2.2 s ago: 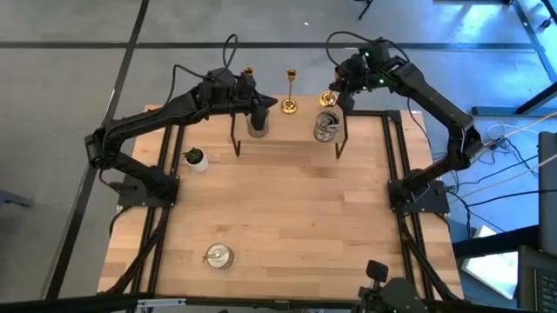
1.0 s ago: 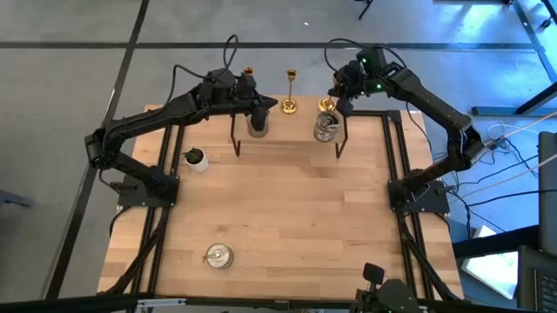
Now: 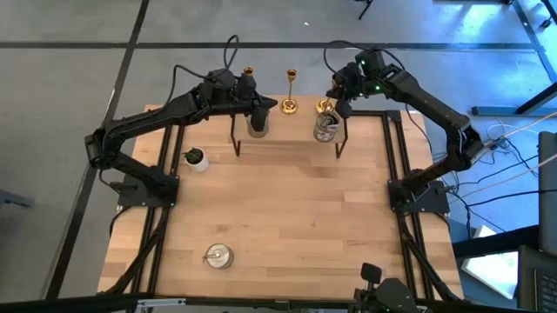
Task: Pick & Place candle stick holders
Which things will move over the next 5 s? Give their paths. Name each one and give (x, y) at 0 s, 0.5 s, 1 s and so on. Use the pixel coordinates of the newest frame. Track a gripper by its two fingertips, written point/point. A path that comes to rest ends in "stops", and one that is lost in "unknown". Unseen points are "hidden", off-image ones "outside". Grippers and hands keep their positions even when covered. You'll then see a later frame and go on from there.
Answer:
robot's right gripper: (326, 95)/(327, 94) (328, 94)/(328, 93) (328, 95)/(328, 93) (326, 98)/(327, 96) (327, 96)/(328, 95) (327, 96)/(328, 94) (327, 97)/(328, 94) (327, 96)/(330, 89) (326, 94)/(330, 87) (327, 96)/(331, 88) (332, 95)/(336, 87)

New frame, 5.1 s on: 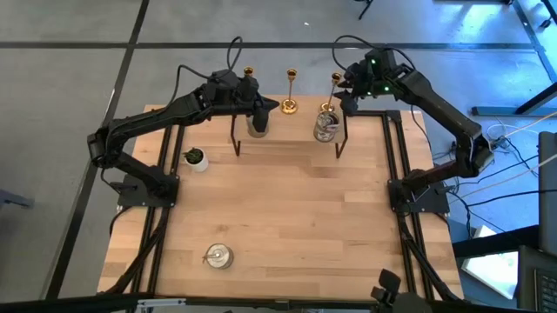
robot's left gripper: (279, 104)/(279, 104) (279, 104)/(279, 104) (281, 106)/(281, 106) (281, 108)/(281, 108) (280, 107)/(280, 108) (283, 113)/(283, 113) (305, 125)/(305, 125) (308, 126)/(308, 126) (311, 117)/(311, 117) (317, 126)/(317, 126) (318, 121)/(318, 121)
robot's right gripper: (333, 95)/(338, 86) (348, 107)/(351, 98) (350, 129)/(351, 119) (339, 147)/(341, 139) (329, 151)/(332, 143) (322, 152)/(325, 145) (333, 147)/(339, 139) (339, 142)/(345, 135) stops

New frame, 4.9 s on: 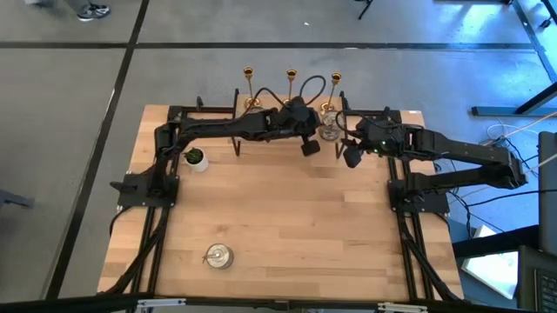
robot's left gripper: (321, 124)/(321, 124) (305, 104)/(305, 104) (282, 125)/(282, 125) (248, 117)/(248, 117) (244, 102)/(244, 102) (250, 104)/(250, 104) (252, 108)/(252, 108) (252, 101)/(252, 101) (252, 115)/(252, 115) (250, 112)/(250, 112) (248, 117)/(248, 117)
robot's right gripper: (341, 140)/(348, 133) (337, 123)/(344, 116) (312, 124)/(318, 116) (289, 135)/(294, 125) (282, 138)/(286, 128) (283, 130)/(287, 123) (280, 130)/(285, 123) (281, 130)/(286, 123) (281, 129)/(286, 122) (284, 125)/(289, 119) (282, 128)/(286, 124)

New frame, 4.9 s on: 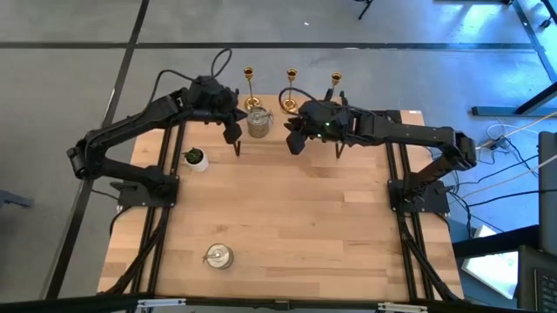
robot's left gripper: (247, 116)/(247, 116) (249, 116)/(249, 116) (249, 114)/(249, 114) (247, 116)/(247, 116) (246, 115)/(246, 115) (245, 116)/(245, 116) (244, 116)/(245, 117) (239, 111)/(239, 111) (236, 110)/(236, 110) (234, 101)/(235, 101) (240, 134)/(240, 134)
robot's right gripper: (285, 124)/(288, 120) (271, 131)/(272, 125) (274, 120)/(274, 119) (273, 121)/(273, 121) (272, 118)/(272, 118) (269, 119)/(269, 119) (266, 121)/(266, 121) (265, 120)/(265, 120) (264, 121)/(264, 121) (262, 113)/(262, 113) (277, 128)/(277, 128)

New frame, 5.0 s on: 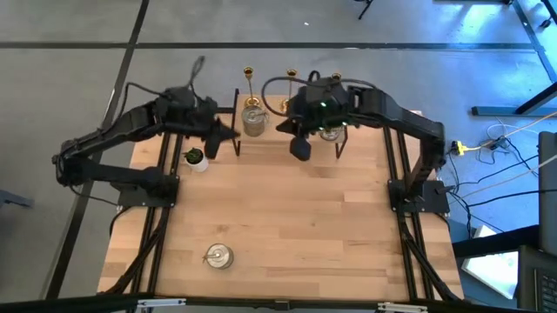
glass jar with shiny lid: (219, 256) (219, 256) (219, 256) (219, 256) (224, 252) (236, 240) (262, 211) (276, 198) stops
robot's left gripper: (240, 134)/(240, 134) (213, 199)/(213, 199) (181, 241)/(181, 241) (185, 279)/(185, 279) (207, 279)/(207, 279) (221, 254)/(221, 254) (248, 219)/(248, 219) (263, 201)/(263, 201) (254, 197)/(254, 197) (244, 199)/(244, 199) (243, 194)/(243, 194)
robot's right gripper: (277, 128)/(277, 128) (284, 162)/(285, 162) (287, 166)/(287, 166) (288, 173)/(288, 173) (293, 190)/(293, 190) (296, 203)/(296, 203) (302, 210)/(302, 209) (325, 199)/(325, 199) (359, 196)/(359, 196) (323, 235)/(323, 235) (315, 267)/(315, 267)

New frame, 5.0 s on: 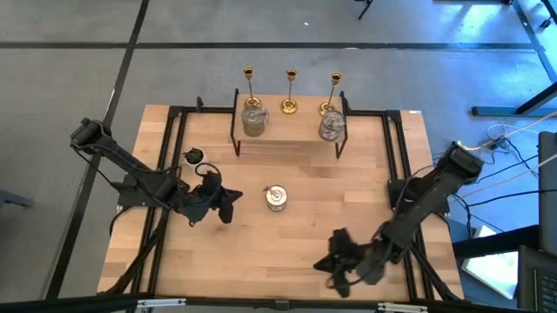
glass jar with shiny lid: (276, 198) (276, 198) (276, 198) (275, 198) (276, 198) (276, 200) (275, 204) (273, 208) stops
robot's left gripper: (243, 194)/(243, 194) (243, 197)/(243, 197) (246, 211)/(246, 211) (256, 196)/(256, 196) (266, 186)/(266, 186) (272, 191)/(272, 191) (273, 193)/(273, 193) (273, 197)/(273, 197) stops
robot's right gripper: (315, 267)/(315, 267) (291, 257)/(295, 248) (307, 221)/(318, 210) (273, 213)/(286, 204) (273, 213)/(287, 205) (269, 214)/(284, 205) (269, 219)/(283, 207) (268, 219)/(282, 207) (265, 219)/(280, 204) (263, 218)/(276, 202) (262, 215)/(276, 200)

